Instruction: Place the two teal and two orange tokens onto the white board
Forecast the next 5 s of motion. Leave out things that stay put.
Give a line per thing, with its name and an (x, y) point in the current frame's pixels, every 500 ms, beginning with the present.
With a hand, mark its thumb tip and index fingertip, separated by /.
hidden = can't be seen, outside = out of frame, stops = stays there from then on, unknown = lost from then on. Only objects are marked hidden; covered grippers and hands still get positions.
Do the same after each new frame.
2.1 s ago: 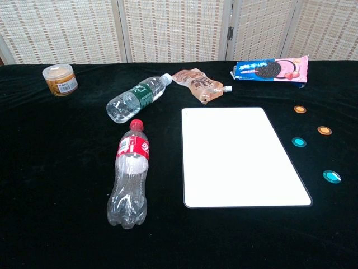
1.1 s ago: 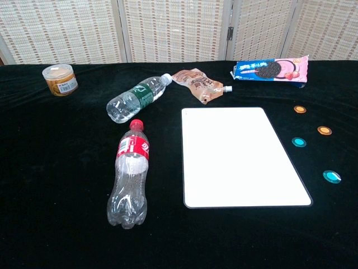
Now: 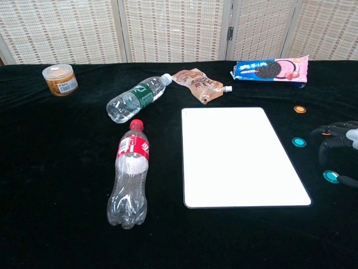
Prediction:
teal token: (332, 177) (332, 177) (332, 177) (332, 176) (312, 171) (278, 163) (234, 172) (224, 175) stops
five-fingered robot hand: (338, 178)/(323, 163) (341, 183)/(325, 169) (339, 185)/(321, 168) (338, 185)/(322, 170) (317, 179)/(303, 166) (283, 171)/(268, 158) (244, 177)/(220, 158) (280, 145)/(260, 124) (315, 145)/(300, 130) (304, 148)/(291, 134) (302, 148)/(292, 138)

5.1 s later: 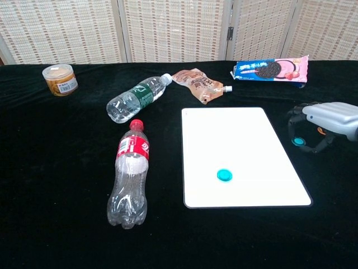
teal token: (299, 142) (294, 138) (265, 166) (252, 172) (249, 177) stops
orange token: (324, 131) (324, 131) hidden (324, 131) (324, 131) (324, 131) (324, 131) (324, 131) (325, 131) (326, 130) (290, 127)
five-fingered robot hand: (302, 148)/(293, 138) (297, 145)/(285, 134) (270, 174)/(255, 163) (257, 180)/(241, 168) (263, 172)/(242, 157) (301, 139)/(284, 122) (344, 133)/(331, 119) (337, 135)/(325, 123) (329, 136)/(319, 125) (328, 136)/(319, 126) (292, 133)/(282, 123)

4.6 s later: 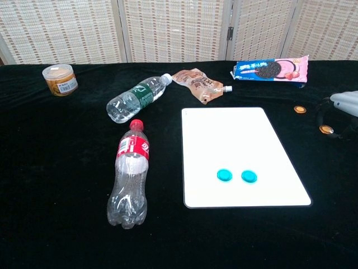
orange token: (327, 129) (281, 126) (230, 143) (219, 143) (214, 146) stops
five-fingered robot hand: (328, 135)/(320, 126) (283, 132)/(273, 122) (233, 150)/(222, 141) (223, 150)/(212, 141) (223, 142)/(209, 130) (267, 117)/(253, 103) (304, 108)/(291, 95) (306, 113)/(295, 102) (304, 114)/(296, 106) (305, 115)/(297, 107) (304, 111)/(296, 102)

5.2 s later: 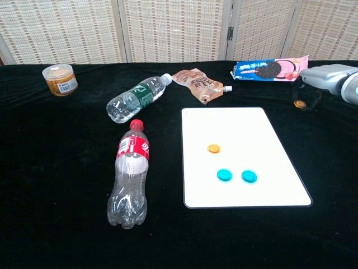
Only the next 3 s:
orange token: (300, 104) (262, 119) (242, 140) (238, 144) (234, 146) stops
five-fingered robot hand: (303, 109)/(294, 100) (266, 125)/(254, 117) (247, 146)/(234, 138) (243, 151)/(230, 143) (240, 149)/(225, 138) (262, 129)/(238, 104) (345, 85)/(321, 47)

